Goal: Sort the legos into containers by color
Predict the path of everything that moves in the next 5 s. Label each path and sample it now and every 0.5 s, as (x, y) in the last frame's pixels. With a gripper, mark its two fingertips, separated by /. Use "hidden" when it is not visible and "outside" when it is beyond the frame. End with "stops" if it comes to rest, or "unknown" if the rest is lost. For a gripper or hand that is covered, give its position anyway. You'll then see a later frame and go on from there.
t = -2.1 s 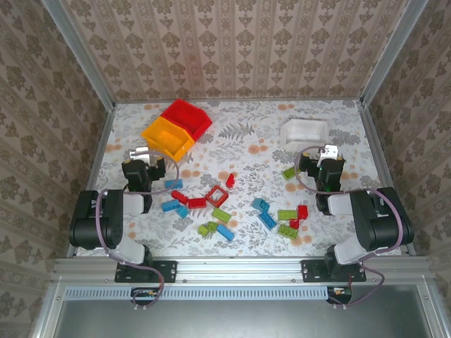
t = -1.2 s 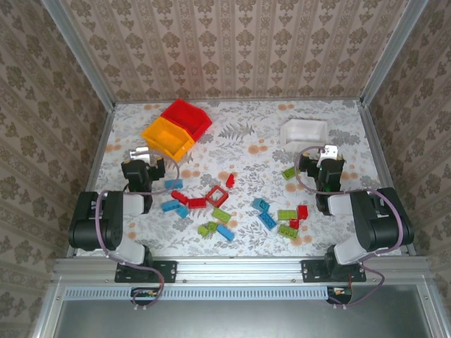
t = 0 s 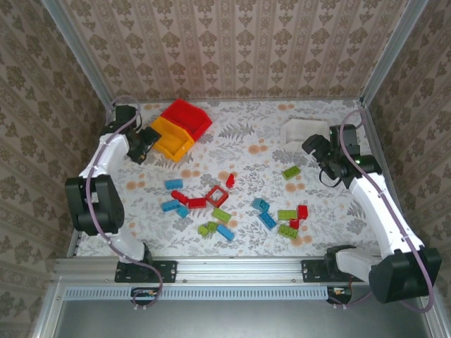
yellow bin: (168, 139) (168, 139) (169, 139) (179, 141) (194, 143) (208, 157) (207, 156) (200, 150) stops
red bin: (187, 119) (187, 119) (189, 120) (204, 128) (222, 136) (240, 154) (239, 155) (231, 149) stops
white bin: (304, 136) (304, 136) (304, 136) (304, 136) (304, 137) (298, 147) (287, 150) (271, 150) (266, 148) stops
small red curved lego: (230, 180) (230, 180) (230, 180) (230, 180) (230, 181) (232, 188) (233, 190) stops
green lego brick: (291, 173) (291, 173) (291, 173) (291, 173) (291, 173) (294, 180) (295, 183) (294, 184) (294, 184) (294, 184) hidden
robot's left gripper: (145, 156)/(157, 141) (155, 155)/(163, 145) (159, 149)/(162, 146) (165, 148)/(167, 147) (179, 147)/(180, 146) (194, 158)/(196, 158) (196, 165)/(198, 165) (185, 152)/(187, 152) (186, 151)/(188, 151) (179, 147)/(191, 145) (182, 153)/(192, 151)
robot's right gripper: (309, 146)/(325, 164) (302, 142)/(314, 159) (309, 141)/(316, 159) (309, 136)/(314, 152) (308, 143)/(311, 150) (311, 148)/(313, 150) (305, 157)/(308, 158) (281, 147)/(284, 148) (274, 143)/(279, 144) (275, 133)/(287, 135) (273, 139)/(285, 141)

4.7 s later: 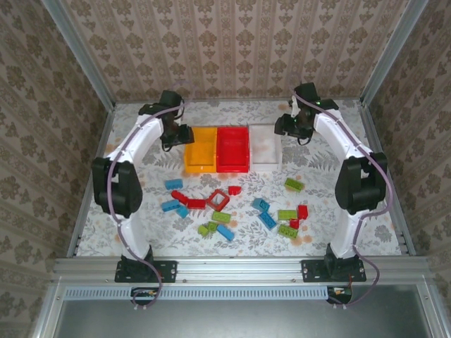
red square frame lego: (218, 200) (218, 200) (218, 200) (216, 196) (210, 173) (203, 151) (202, 142) (205, 148) stops
robot's left gripper: (176, 144)/(189, 142) (200, 172)/(210, 173) (205, 192)/(215, 196) (209, 197)/(214, 199) (200, 183)/(203, 184) (188, 142)/(191, 142) (194, 141)/(197, 141) (196, 147)/(201, 148) (193, 144)/(203, 145) (192, 139)/(206, 137) (185, 168)/(201, 167)
robot's right gripper: (278, 132)/(290, 135) (255, 160)/(267, 159) (251, 198)/(262, 193) (251, 198)/(262, 193) (249, 194)/(260, 190) (235, 164)/(248, 161) (235, 157)/(248, 154) (241, 155)/(253, 153) (253, 158)/(266, 157) (271, 168)/(286, 168) (250, 182)/(267, 177)

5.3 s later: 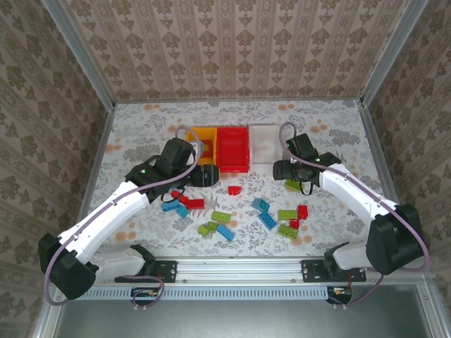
green lego brick: (294, 184) (294, 184) (296, 184) (291, 177) (278, 164) (262, 149) (260, 147) (260, 147) (260, 147) (260, 147) hidden
blue lego brick: hidden hidden hidden (173, 184) (173, 184) (173, 184) (173, 184) (173, 184) (174, 184) (175, 174) (178, 151)
robot's left gripper: (200, 173)/(216, 174) (210, 176)/(225, 177) (215, 175)/(230, 177) (216, 172)/(231, 174) (221, 138)/(237, 138) (237, 129)/(254, 133) (217, 141)/(234, 144) (156, 179)/(168, 167) (167, 187)/(172, 173) (170, 188)/(172, 183) (174, 150)/(178, 146)
robot's right gripper: (278, 172)/(300, 172) (285, 191)/(306, 182) (290, 186)/(303, 181) (293, 184)/(300, 182) (265, 143)/(272, 144) (257, 139)/(265, 141) (257, 134)/(269, 137) (206, 179)/(220, 168) (200, 181)/(213, 168) (200, 181)/(213, 167) (222, 152)/(239, 144)

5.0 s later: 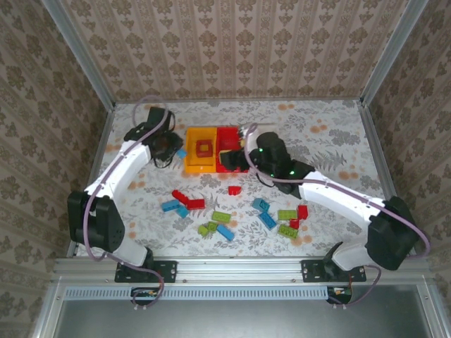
small red curved lego: (235, 190) (235, 190) (235, 190) (235, 190) (235, 190) (235, 190) (235, 190) (235, 190) (235, 191) (221, 173) (206, 155)
blue lego brick: (178, 151) (232, 139) (233, 146) (234, 153) (235, 158) stops
robot's left gripper: (173, 151)/(177, 147) (230, 137)/(235, 136) (233, 150)/(238, 150) (232, 152)/(241, 152) (226, 146)/(239, 145) (214, 164)/(229, 166) (216, 188)/(232, 180) (229, 196)/(237, 181) (232, 197)/(235, 191) (208, 173)/(212, 169) (201, 157)/(206, 155)
robot's right gripper: (221, 153)/(238, 144) (251, 141)/(269, 140) (259, 146)/(277, 146) (263, 150)/(281, 151) (275, 158)/(291, 162) (271, 176)/(289, 181) (245, 184)/(263, 180) (249, 186)/(266, 178) (251, 184)/(268, 177) (248, 181)/(264, 174) (239, 171)/(256, 165)

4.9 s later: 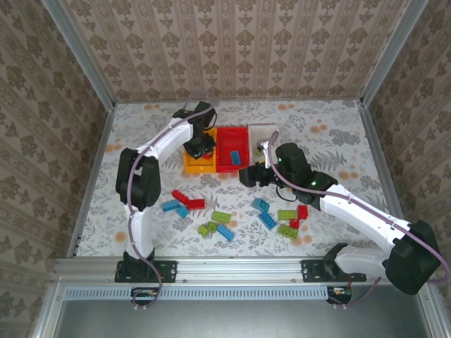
green lego brick: (288, 215) (288, 215) (288, 215) (288, 215) (288, 215) (286, 211) (285, 204) hidden (266, 157) (266, 158) hidden
robot's left gripper: (201, 156)/(206, 154) (197, 161)/(207, 158) (202, 160)/(216, 157) (231, 185)/(242, 193) (232, 182)/(243, 191) (234, 181)/(245, 190) (229, 171)/(241, 177) (224, 149)/(238, 153) (221, 151)/(235, 155) (202, 164)/(216, 165) (155, 215)/(165, 201)
robot's right gripper: (239, 171)/(256, 165) (242, 172)/(259, 167) (276, 181)/(292, 190) (278, 201)/(286, 217) (280, 205)/(285, 220) (281, 206)/(284, 218) (273, 173)/(276, 178) (263, 158)/(268, 160) (263, 154)/(272, 158) (256, 143)/(268, 146) (208, 211)/(218, 194)

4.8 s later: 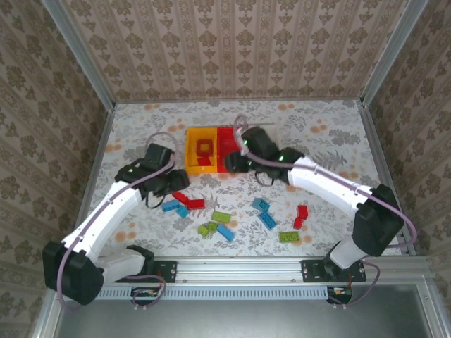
blue lego brick: (171, 206) (171, 206) (171, 206) (186, 185) (206, 158) (222, 139) (226, 149) (230, 157) (227, 158) (225, 159) (223, 159)
robot's left gripper: (170, 187)/(185, 182) (159, 220)/(163, 203) (164, 213)/(164, 198) (165, 208)/(165, 203) (170, 154)/(173, 150) (220, 133)/(225, 131) (228, 148)/(233, 148) (227, 153)/(232, 153) (224, 154)/(234, 153) (226, 137)/(235, 136) (232, 155)/(243, 156)
robot's right gripper: (227, 162)/(240, 158) (207, 211)/(215, 192) (207, 212)/(214, 192) (207, 211)/(215, 191) (235, 152)/(252, 143) (246, 148)/(263, 143) (255, 148)/(273, 144) (256, 151)/(275, 148) (258, 152)/(276, 149) (264, 154)/(281, 151) (294, 192)/(311, 198)

